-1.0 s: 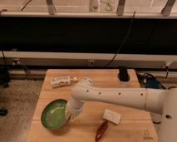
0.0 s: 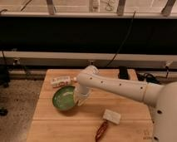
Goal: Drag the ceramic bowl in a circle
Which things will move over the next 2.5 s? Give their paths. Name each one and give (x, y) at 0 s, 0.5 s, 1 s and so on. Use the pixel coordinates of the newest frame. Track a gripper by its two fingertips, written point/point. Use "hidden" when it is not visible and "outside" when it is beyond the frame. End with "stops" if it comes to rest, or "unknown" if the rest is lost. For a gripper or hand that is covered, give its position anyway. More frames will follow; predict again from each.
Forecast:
green ceramic bowl: (65, 98) (68, 109) (72, 120) (73, 127) (67, 117) (61, 106)
robot gripper: (75, 103)/(79, 105) (78, 115)/(82, 117) (81, 127)/(85, 130) (82, 134)/(87, 137) (77, 122)/(81, 125) (71, 111)/(76, 113)

